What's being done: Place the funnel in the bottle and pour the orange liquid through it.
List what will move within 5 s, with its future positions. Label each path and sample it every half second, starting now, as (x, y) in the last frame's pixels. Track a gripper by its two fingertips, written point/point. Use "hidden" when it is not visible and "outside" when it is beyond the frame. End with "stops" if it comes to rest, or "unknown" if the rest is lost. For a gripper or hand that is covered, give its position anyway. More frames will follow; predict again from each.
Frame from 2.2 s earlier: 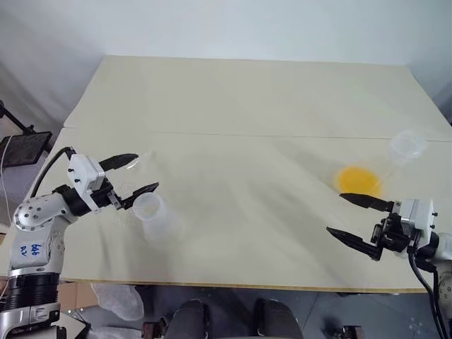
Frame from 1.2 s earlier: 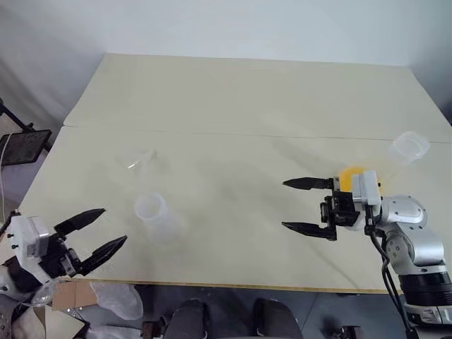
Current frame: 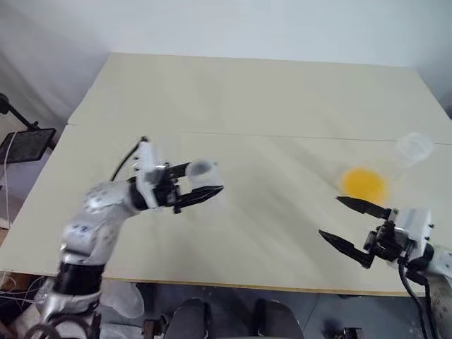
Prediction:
small frosted plastic bottle: (206, 186) (239, 174) (251, 171) (253, 170) (251, 169) (249, 169) stops
clear funnel: (140, 162) (141, 161) (138, 163) (137, 163) (137, 163) (137, 163) (134, 164) (135, 163) (178, 127) (233, 114) (251, 120)
large clear plastic bottle: (386, 168) (385, 167) (380, 165) (378, 164) stops
left gripper: (208, 162)/(224, 187) (244, 148)/(257, 177) (263, 146)/(273, 179) (238, 151)/(250, 181) (176, 164)/(198, 182) (114, 177)/(145, 183) (110, 168)/(139, 169) (133, 162)/(148, 162) (173, 130)/(181, 133) (227, 121)/(228, 125) (246, 123)/(246, 128)
right gripper: (336, 198)/(319, 230) (352, 204)/(326, 232) (356, 202)/(326, 228) (340, 196)/(312, 222) (314, 186)/(294, 216) (289, 177)/(275, 209) (278, 174)/(267, 207) (280, 174)/(267, 206) (324, 170)/(300, 197) (365, 180)/(330, 199) (373, 193)/(334, 208)

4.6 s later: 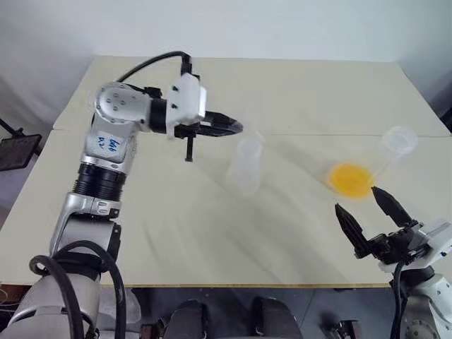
clear funnel: (248, 119) (251, 121) (246, 122) (245, 126) (257, 131) (257, 137) (255, 139) (254, 139) (255, 138) (251, 138) (249, 137)
large clear plastic bottle: (372, 162) (376, 164) (376, 164) (376, 164) (376, 164) (376, 164) (374, 163) (373, 163) (375, 163) (358, 142) (311, 119)
left gripper: (242, 126)/(242, 130) (246, 123)/(246, 127) (240, 125)/(240, 129) (239, 131)/(239, 135) (250, 141)/(245, 155) (216, 135)/(219, 163) (200, 143)/(206, 176) (198, 151)/(206, 184) (200, 154)/(208, 187) (202, 151)/(212, 184) (203, 149)/(215, 180)
right gripper: (371, 186)/(335, 203) (373, 194)/(334, 210) (368, 191)/(330, 207) (364, 188)/(327, 204) (362, 186)/(325, 203) (425, 205)/(381, 210) (441, 190)/(398, 188) (429, 162)/(387, 160) (418, 142)/(375, 141) (391, 115)/(350, 117) (320, 94)/(293, 112)

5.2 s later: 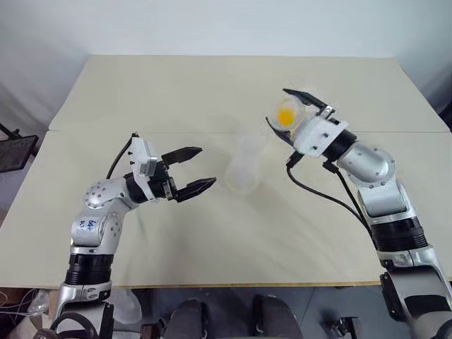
large clear plastic bottle: (289, 113) (296, 105) (289, 101) (284, 96) (285, 90) (287, 83) (287, 83) (291, 77) (291, 76) (290, 76) (292, 72)
left gripper: (202, 149)/(216, 179) (202, 152)/(218, 182) (205, 154)/(221, 183) (208, 156)/(225, 185) (208, 155)/(226, 184) stops
right gripper: (282, 89)/(266, 117) (270, 96)/(263, 126) (262, 96)/(258, 124) (255, 94)/(254, 121) (253, 90)/(253, 118) (253, 85)/(253, 114) (251, 88)/(253, 116) (253, 85)/(254, 112) (253, 85)/(254, 112) (252, 85)/(254, 112) (252, 81)/(254, 108)

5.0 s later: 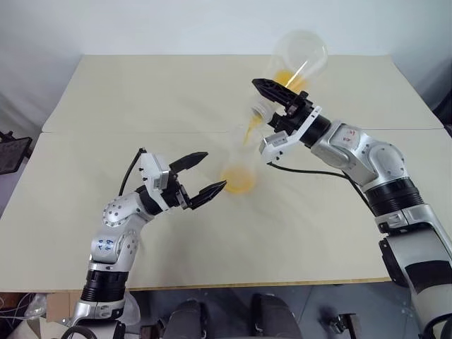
large clear plastic bottle: (292, 72) (287, 71) (292, 66) (293, 64) (293, 63) (292, 62) (287, 66) (286, 61) (289, 61) (303, 72) (327, 95)
left gripper: (208, 153)/(227, 181) (210, 151)/(229, 180) (209, 148)/(230, 177) (209, 148)/(229, 177) (209, 148)/(230, 177) (209, 145)/(230, 174) (210, 143)/(230, 171) (210, 143)/(230, 171) (210, 143)/(230, 171) (209, 143)/(230, 171) (207, 146)/(228, 174)
right gripper: (252, 81)/(254, 108) (248, 84)/(249, 110) (251, 80)/(253, 106) (251, 78)/(253, 105) (251, 78)/(254, 105) (250, 79)/(253, 105) (246, 84)/(251, 110) (244, 82)/(250, 107) (251, 75)/(253, 101) (283, 55)/(266, 89) (342, 56)/(314, 79)

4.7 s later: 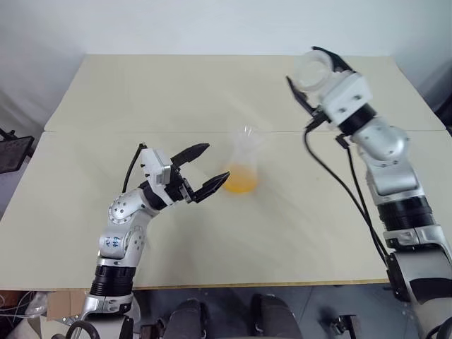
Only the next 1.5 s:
large clear plastic bottle: (315, 79) (336, 106) (356, 133) (373, 155)
left gripper: (210, 144)/(230, 172) (206, 147)/(226, 175) (202, 150)/(221, 178) (197, 154)/(215, 182)
right gripper: (312, 47)/(286, 76) (362, 61)/(332, 80) (412, 75)/(378, 84) (451, 60)/(411, 71)

